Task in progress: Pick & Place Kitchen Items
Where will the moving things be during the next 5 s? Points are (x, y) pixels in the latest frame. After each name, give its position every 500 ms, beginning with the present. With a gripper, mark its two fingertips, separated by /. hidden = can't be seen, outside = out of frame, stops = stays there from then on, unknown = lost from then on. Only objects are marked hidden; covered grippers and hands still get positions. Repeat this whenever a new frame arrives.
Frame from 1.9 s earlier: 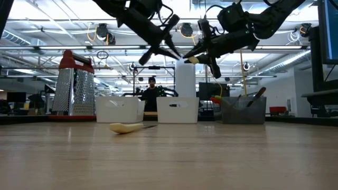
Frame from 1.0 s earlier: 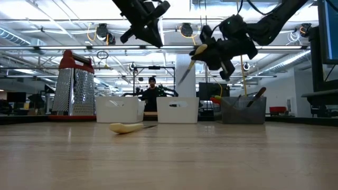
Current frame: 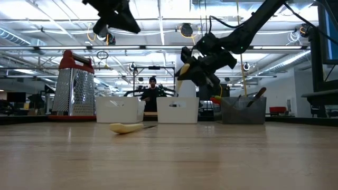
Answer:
yellow-handled knife: (181, 84) (186, 93) (180, 95) (177, 96) (175, 98) (174, 99) (176, 100) (176, 100) (176, 102) (175, 104) (175, 105)
red and black handled utensil: (252, 101) (252, 101) (249, 96) (241, 98) stops
robot's left gripper: (140, 32)/(141, 31) (132, 29)/(133, 28) (132, 28)/(133, 26) (132, 28)/(133, 26) (132, 28)/(133, 26) (132, 28)/(133, 26) (131, 29)/(132, 27) (131, 29)/(132, 27) (131, 29)/(132, 27) (131, 29)/(132, 27) (136, 36)/(137, 34)
robot's right gripper: (175, 75)/(176, 76) (179, 83)/(181, 85) (173, 84)/(175, 87) (170, 78)/(173, 84) (171, 78)/(173, 83) (172, 77)/(174, 79) (176, 79)/(178, 81) (177, 79)/(179, 80) (177, 76)/(180, 80) (177, 69)/(179, 74) (185, 17)/(184, 23)

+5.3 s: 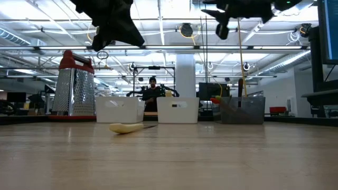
yellow-handled knife: (132, 128) (132, 128) (132, 128) (132, 128) (132, 128) (131, 128) (132, 128) (143, 128) (153, 128) stops
robot's left gripper: (143, 44)/(144, 41) (155, 61)/(158, 59) (142, 102)/(145, 100) (141, 104)/(145, 103) (128, 115)/(150, 108) (115, 146)/(136, 143) (123, 144)/(128, 143) (136, 126)/(140, 125) (154, 119)/(155, 119) (161, 111)/(167, 108) (151, 120)/(171, 111)
robot's right gripper: (202, 2)/(201, 9) (234, 2)/(231, 9) outside outside outside outside outside outside/(245, 3) (249, 6)/(245, 14) (249, 9)/(245, 17) (250, 4)/(245, 12)

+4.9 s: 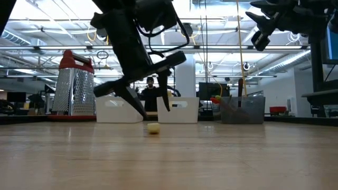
yellow-handled knife: (153, 128) (153, 128) (153, 128) (153, 128) (153, 126) (161, 114) (200, 71) (189, 59) (178, 69) (178, 79) (181, 90)
robot's left gripper: (149, 118)/(168, 109) (152, 138)/(168, 132) (153, 141)/(156, 140) (153, 136)/(155, 136) (155, 130)/(156, 130) (163, 118)/(165, 117) (202, 72)/(203, 70) (188, 59)/(188, 58) (174, 64)/(175, 63) (183, 86)/(184, 85) (181, 87)/(182, 87)
robot's right gripper: (250, 4)/(245, 12) (250, 4)/(245, 12) (246, 7)/(243, 14) (246, 7)/(243, 14) (247, 7)/(243, 14) (247, 7)/(243, 14) (247, 7)/(243, 14) (245, 8)/(242, 15) stops

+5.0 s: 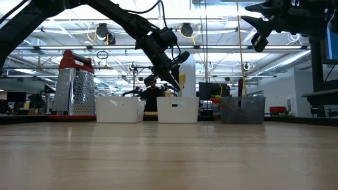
yellow-handled knife: (181, 90) (181, 98) (186, 106) stops
robot's left gripper: (181, 87)/(182, 87) (179, 89)/(182, 87) (182, 83)/(186, 80) (190, 45)/(193, 41) (160, 26)/(167, 20) (108, 32)/(116, 29) outside outside outside outside outside

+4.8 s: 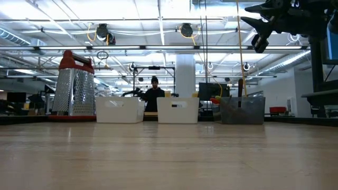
robot's left gripper: outside outside outside outside/(28, 42) outside outside outside outside outside outside outside

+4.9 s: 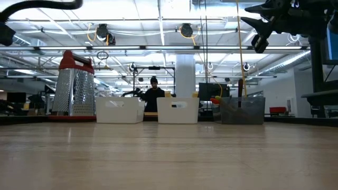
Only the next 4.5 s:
long yellow-handled knife: hidden (24, 133) (55, 116) (93, 87) (118, 68) (126, 49) (122, 39) (154, 11) (189, 6) (200, 9)
robot's left gripper: outside outside (61, 121)/(59, 122) (122, 84)/(121, 83) (141, 67)/(141, 66) (148, 50)/(149, 48) (152, 45)/(154, 43) (165, 31)/(169, 28) (186, 15)/(190, 11) (200, 15)/(203, 12)
robot's right gripper: (244, 10)/(241, 17) (243, 10)/(240, 18) (236, 18)/(235, 25) (234, 25)/(233, 31) (229, 41)/(228, 48) (248, 7)/(241, 14) (228, 37)/(218, 36) (211, 44)/(202, 33) (209, 40)/(202, 26) (207, 43)/(200, 29)

